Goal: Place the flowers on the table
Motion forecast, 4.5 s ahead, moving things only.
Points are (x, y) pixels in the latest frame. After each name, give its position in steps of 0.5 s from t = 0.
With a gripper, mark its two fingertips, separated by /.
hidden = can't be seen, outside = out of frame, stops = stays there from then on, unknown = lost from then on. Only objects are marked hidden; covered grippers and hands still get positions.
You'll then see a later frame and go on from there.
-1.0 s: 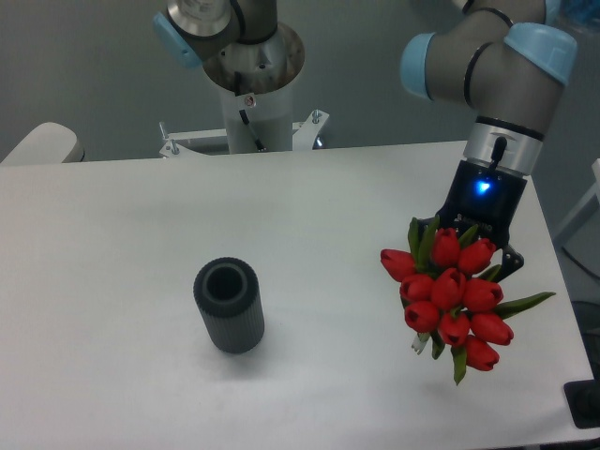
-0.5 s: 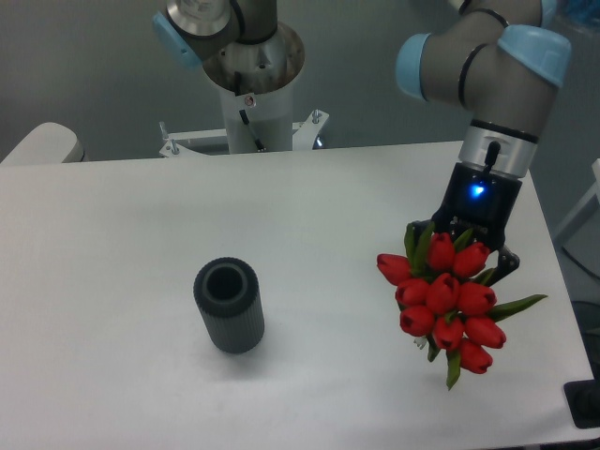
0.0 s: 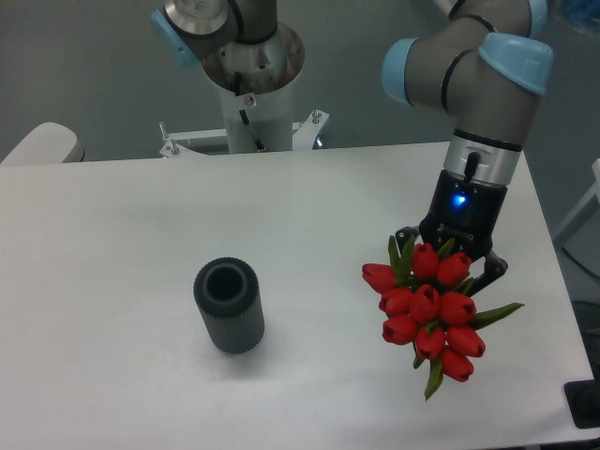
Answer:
red tulip bouquet: (431, 308) (425, 312) (404, 308) (401, 299) (401, 305) (394, 310) (390, 317) (385, 324) stops
gripper: (436, 321)/(418, 314) (445, 312)/(428, 306) (429, 296)/(415, 290) (424, 273)/(412, 268) (425, 282)/(412, 279) (404, 285)/(391, 282) (430, 298)/(380, 286) (465, 306)/(408, 293) (476, 309)/(418, 285) (488, 302)/(435, 268)

